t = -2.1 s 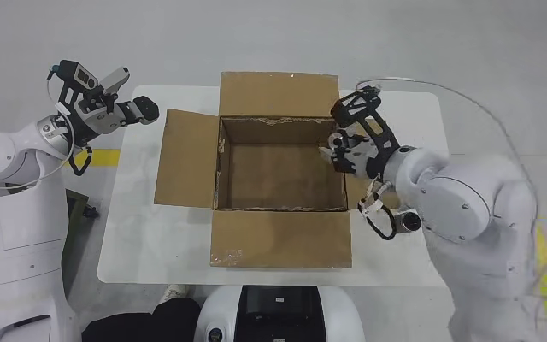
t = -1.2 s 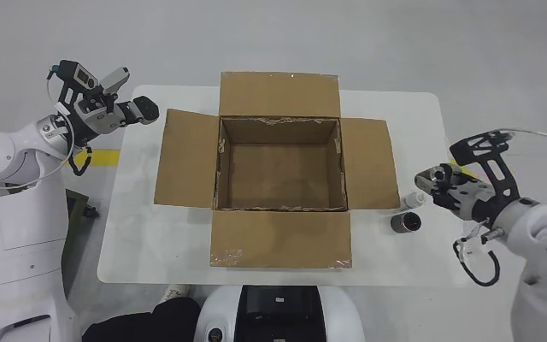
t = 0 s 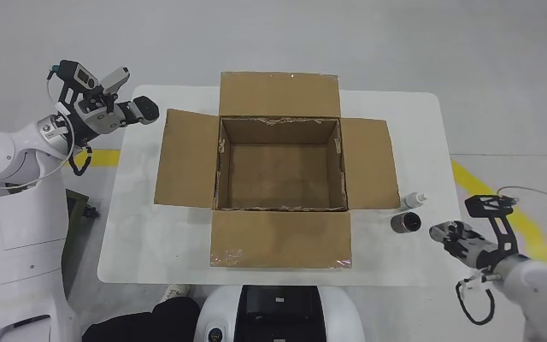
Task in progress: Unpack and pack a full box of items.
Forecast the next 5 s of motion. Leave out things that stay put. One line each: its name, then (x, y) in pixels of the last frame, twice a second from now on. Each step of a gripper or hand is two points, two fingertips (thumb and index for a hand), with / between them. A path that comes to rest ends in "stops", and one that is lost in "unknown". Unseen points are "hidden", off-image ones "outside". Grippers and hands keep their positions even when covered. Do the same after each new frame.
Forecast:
small silver metal bushing: (446, 229) (434, 239) (418, 244) (412, 246) stops
robot's right gripper: (432, 229)/(448, 229) (422, 239)/(437, 240) (409, 242)/(424, 243) (403, 244)/(417, 245) (396, 245)/(423, 246) (394, 245)/(448, 246) (394, 252)/(445, 254) (390, 251)/(439, 254) (389, 245)/(431, 247) (396, 245)/(414, 246) (401, 243)/(415, 243)

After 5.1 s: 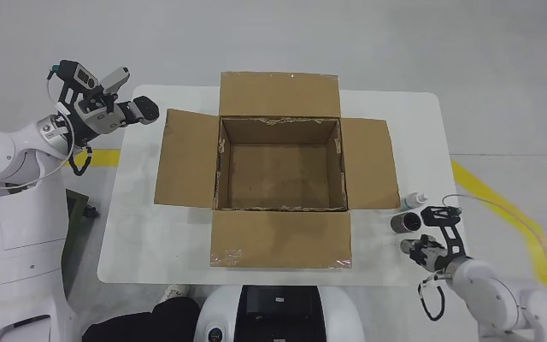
small silver metal bushing: (411, 245) (421, 233) (429, 192) (385, 167) (342, 143) (301, 135) (273, 152) (258, 168) (257, 176) (256, 180) (256, 180)
robot's right gripper: (402, 242)/(417, 242) (412, 232)/(427, 231) (418, 190)/(435, 187) (391, 165)/(409, 158) (332, 140)/(347, 131) (287, 134)/(300, 125) (256, 159)/(267, 151) (246, 176)/(256, 168) (246, 182)/(256, 173) (237, 185)/(263, 162) (247, 177)/(275, 152)

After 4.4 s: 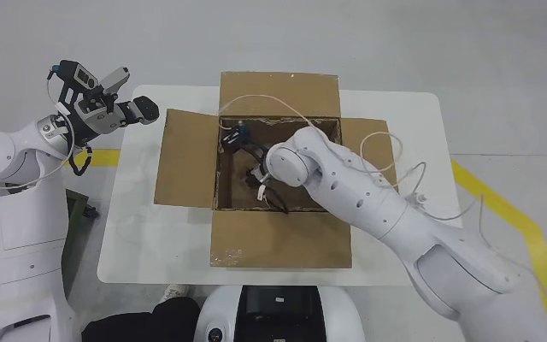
robot's right gripper: (239, 186)/(261, 165) (245, 177)/(271, 154) (269, 171)/(308, 143) (336, 166)/(382, 148) (388, 184)/(437, 173) (405, 206)/(455, 199) (395, 221)/(444, 218) (388, 219)/(435, 220) (380, 220)/(427, 221) (380, 221)/(421, 222) (389, 221)/(413, 222)

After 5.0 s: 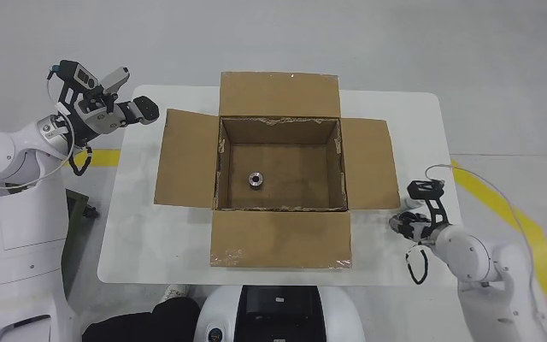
dark hollow cylinder: (404, 222) (404, 228) (409, 229) (419, 211) (407, 175) (369, 152) (336, 158) (304, 164) (278, 169) stops
robot's right gripper: (389, 221)/(413, 222) (391, 227)/(412, 227) (396, 234)/(419, 234) (413, 216)/(437, 214) (404, 171)/(430, 162) (354, 151)/(378, 137) (299, 148)/(318, 132) (270, 167)/(288, 151) (266, 179)/(282, 165) (268, 176)/(283, 163) (270, 173)/(286, 162)

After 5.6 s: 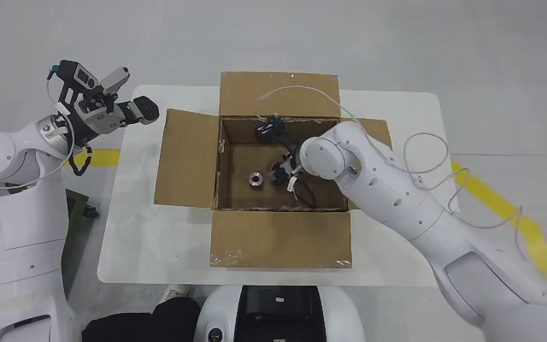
small white bottle: hidden hidden hidden (413, 201) (413, 201) (413, 201) (413, 201) (413, 201) (413, 200) (423, 183) (430, 156)
robot's right gripper: (267, 178)/(285, 164) (257, 173)/(287, 153) (285, 160)/(331, 135) (378, 153)/(428, 142) (409, 174)/(462, 169) (405, 194)/(457, 194) (395, 192)/(444, 198) (388, 195)/(430, 201) (398, 197)/(414, 199) (412, 187)/(429, 189) (430, 154)/(451, 154)

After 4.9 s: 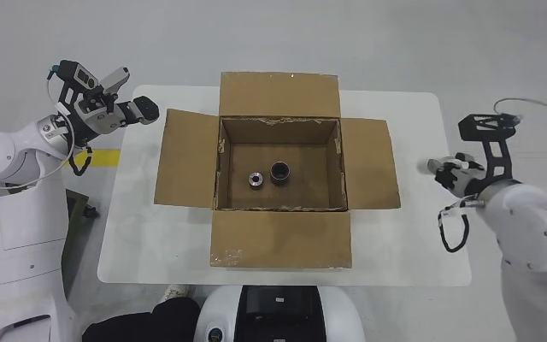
small white bottle: (433, 165) (397, 129) (341, 118) (313, 132) (304, 158) (304, 169) (304, 175) stops
robot's right gripper: (429, 162)/(450, 163) (400, 123)/(420, 122) (334, 112)/(352, 107) (302, 131)/(319, 124) (298, 156)/(313, 149) (296, 166)/(311, 159) (296, 172)/(310, 166) (289, 178)/(316, 167) (277, 169)/(326, 152) (270, 148)/(319, 141) (331, 133)/(348, 140)

